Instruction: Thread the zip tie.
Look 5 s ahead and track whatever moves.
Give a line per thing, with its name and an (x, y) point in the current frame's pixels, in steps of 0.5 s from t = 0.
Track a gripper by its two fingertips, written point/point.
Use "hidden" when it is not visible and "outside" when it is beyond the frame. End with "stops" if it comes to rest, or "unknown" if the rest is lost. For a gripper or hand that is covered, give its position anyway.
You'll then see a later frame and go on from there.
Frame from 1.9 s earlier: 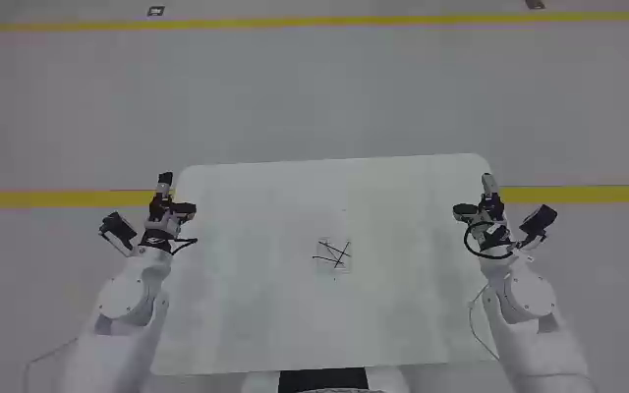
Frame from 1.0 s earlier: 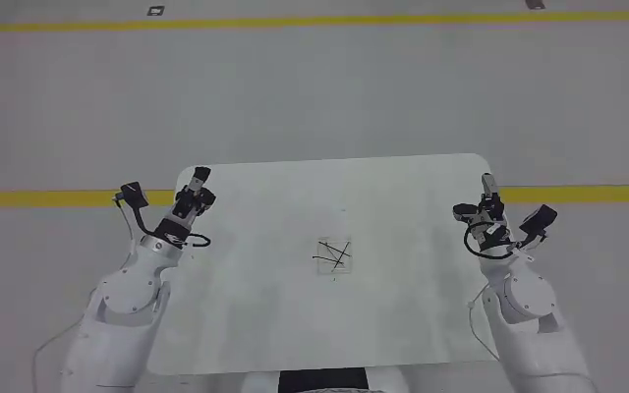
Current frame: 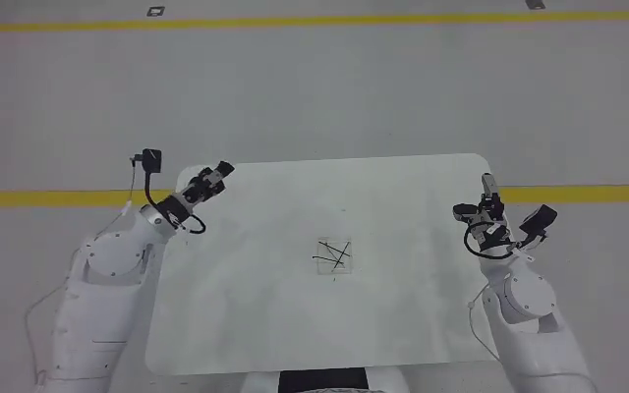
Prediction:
robot's left gripper: (219, 177)/(229, 166) (242, 183)/(258, 179) (293, 208)/(319, 216) (301, 210)/(328, 223) (316, 249)/(350, 271) (316, 252)/(350, 276) (301, 233)/(332, 269) (315, 224)/(337, 269) (315, 224)/(337, 269) (336, 237)/(347, 291) (329, 241)/(340, 294)

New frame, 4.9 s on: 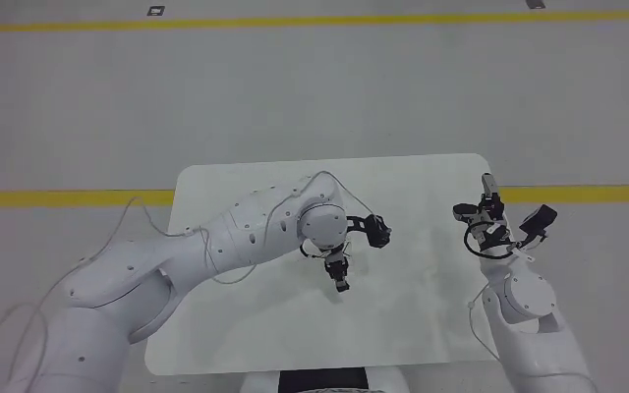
robot's left gripper: (334, 239)/(345, 293) (326, 245)/(338, 296) (315, 236)/(325, 286) (324, 241)/(327, 268) (327, 246)/(329, 268) (327, 250)/(328, 267) (327, 251)/(328, 262) (329, 253)/(329, 260) (329, 256)/(330, 265) (327, 251)/(328, 262) (328, 244)/(329, 262)

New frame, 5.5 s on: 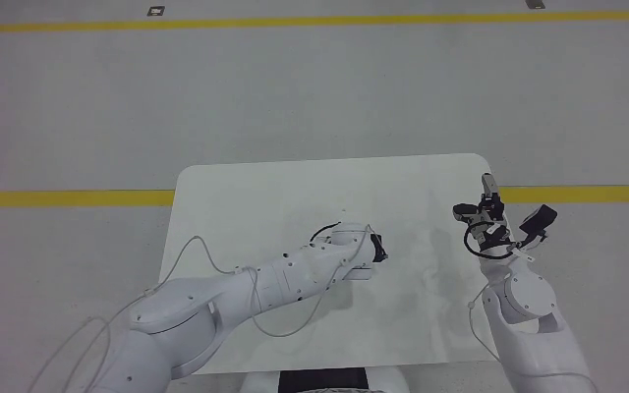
robot's left gripper: (327, 250)/(327, 259) (327, 252)/(327, 253) (334, 244)/(334, 244) (332, 249)/(332, 249) (339, 240)/(341, 266) (341, 250)/(342, 260) (336, 250)/(339, 266) (331, 253)/(334, 266) (331, 257)/(333, 267) (332, 261)/(332, 261) (333, 253)/(333, 253)

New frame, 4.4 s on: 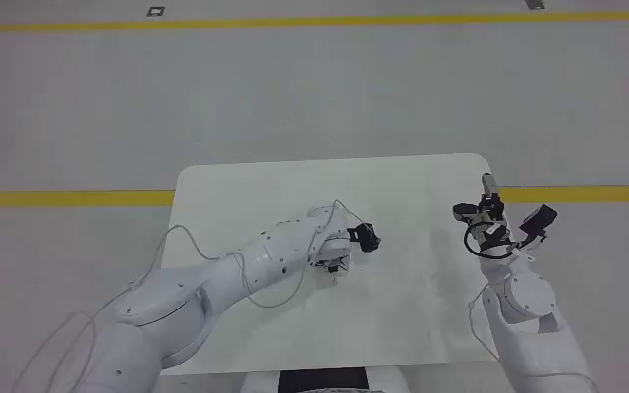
robot's left gripper: (332, 261)/(332, 262) (333, 254)/(333, 255) (330, 252)/(330, 253) (332, 243)/(335, 266) (335, 251)/(337, 264) (334, 256)/(335, 263) (334, 255)/(335, 256) (334, 255)/(334, 256) (333, 246)/(335, 263) stops

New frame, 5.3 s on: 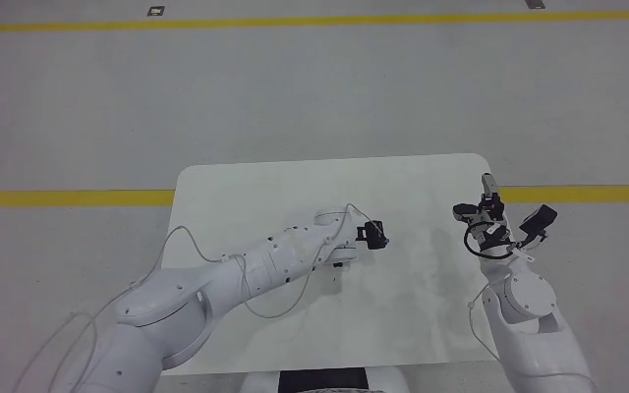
clear plastic box: (333, 253) (334, 254) (335, 255) (338, 255) (341, 255) (342, 259) stops
robot's left gripper: (336, 238)/(339, 262) (337, 248)/(339, 260) (339, 245)/(341, 258) (339, 240)/(343, 260) (342, 236)/(347, 259) (347, 246)/(354, 271) (341, 250)/(348, 276) (341, 258)/(347, 277) (345, 264)/(345, 264) (345, 257)/(346, 260) (342, 249)/(349, 275)

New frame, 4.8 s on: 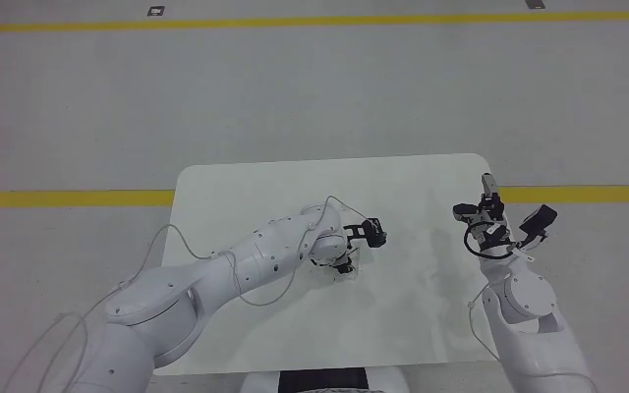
robot's left gripper: (342, 247)/(349, 273) (342, 253)/(349, 276) (340, 256)/(342, 265) (341, 249)/(343, 269) (341, 262)/(341, 262) (342, 258)/(342, 258) (342, 254)/(342, 255) (342, 256)/(342, 256) (342, 256)/(342, 256) (341, 253)/(341, 254) (338, 262)/(338, 263)

